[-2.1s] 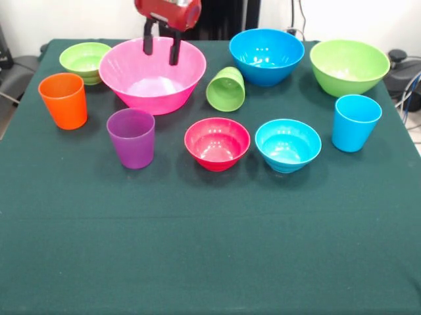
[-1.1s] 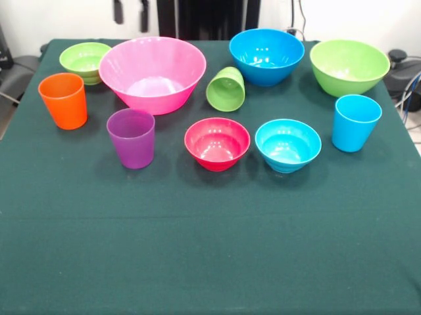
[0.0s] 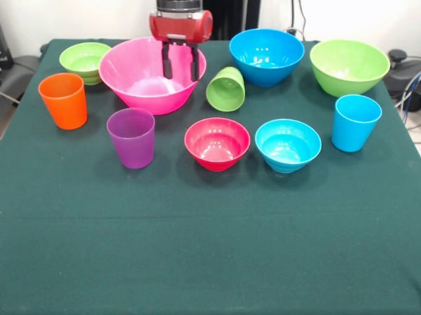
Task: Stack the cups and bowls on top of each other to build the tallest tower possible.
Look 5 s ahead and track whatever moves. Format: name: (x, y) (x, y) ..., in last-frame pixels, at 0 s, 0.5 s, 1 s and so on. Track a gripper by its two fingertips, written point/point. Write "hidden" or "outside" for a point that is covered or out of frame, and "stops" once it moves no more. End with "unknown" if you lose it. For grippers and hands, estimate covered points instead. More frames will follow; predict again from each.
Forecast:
large pink bowl: (153, 75) (153, 75) (153, 74) (156, 68) (163, 54) (153, 54) (162, 60) stops
gripper: (192, 80)/(172, 78) (208, 81)/(188, 80) (198, 79)/(178, 77) (196, 89)/(175, 85) (174, 103)/(154, 97) (164, 105)/(143, 99) (153, 89)/(132, 81) (147, 83)/(125, 74) (169, 76)/(151, 64) (190, 43)/(180, 28) (181, 60)/(171, 46)

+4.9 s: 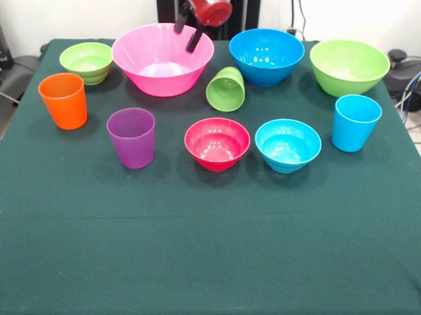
large pink bowl: (162, 60) (162, 60) (162, 60) (155, 56) (134, 52) (124, 60) (125, 63) (152, 59) (164, 58) (167, 60) (176, 25)
small green bowl: (86, 64) (86, 64) (86, 64) (86, 64) (70, 65) (52, 68) stops
gripper: (187, 48)/(179, 33) (159, 80)/(149, 68) (141, 85)/(133, 72) (139, 90)/(130, 77) (148, 94)/(143, 87) (141, 89)/(139, 87) (146, 88)/(144, 86) (168, 62)/(168, 62) (173, 59)/(173, 59) (175, 61)/(175, 61) (178, 32)/(178, 32)

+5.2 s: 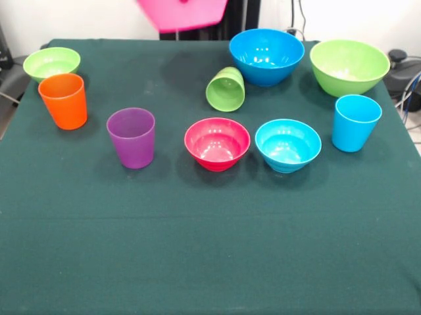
large pink bowl: (181, 5) hidden hidden (178, 8) (187, 23) (220, 30) (228, 52) (223, 75) (221, 85) (239, 96) (241, 96)
small red bowl: (217, 144) (217, 144) (217, 144) (217, 144) (217, 144) (217, 144) (217, 144) (217, 144) (217, 144) (219, 144) (225, 139)
green cup: (226, 89) (226, 89) (226, 89) (226, 89) (226, 89) (226, 89) (226, 89) (226, 89) hidden hidden (223, 77)
gripper: (180, 5)/(180, 5) outside outside outside (188, 24)/(188, 24) (232, 31)/(232, 31) (249, 53)/(249, 53) (221, 79)/(221, 79) (228, 90)/(228, 90) (246, 109)/(237, 91) (235, 104)/(226, 85)

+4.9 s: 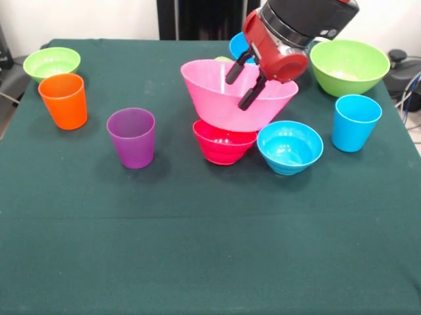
small red bowl: (224, 140) (225, 135) (213, 140) stops
gripper: (240, 106)/(231, 87) (225, 101)/(217, 82) (224, 101)/(216, 81) (223, 101)/(215, 82) (178, 139)/(169, 124) (119, 155)/(111, 142) (167, 156)/(154, 143) (162, 163)/(148, 150) (127, 161)/(114, 150) (145, 162)/(129, 152) (162, 160)/(145, 150)

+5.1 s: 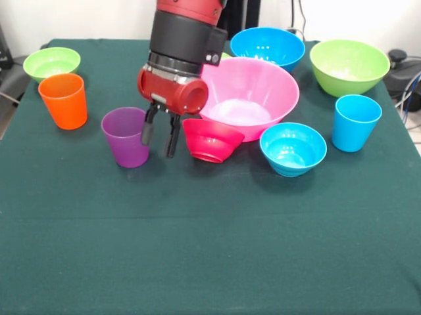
large pink bowl: (243, 99) (243, 99) (243, 99) (243, 99) (243, 99) (243, 99) (243, 99) (243, 99) (243, 99) (252, 96) (277, 89)
small red bowl: (213, 140) (213, 140) (213, 140) (213, 140) (213, 140) (213, 140) (213, 140) (213, 140) (215, 140) (215, 143) (199, 148)
purple cup: (126, 137) (126, 137) (126, 137) (131, 137) (132, 134) (118, 127) (120, 131) (122, 132) (119, 128) stops
gripper: (163, 157)/(146, 147) (159, 122)/(145, 111) (158, 119)/(143, 108) (192, 151)/(171, 144) (185, 156)/(166, 150) (154, 153)/(136, 146) (150, 150)/(131, 143) (154, 151)/(137, 145) (154, 142)/(144, 137) (210, 114)/(198, 115) (254, 80)/(235, 84)

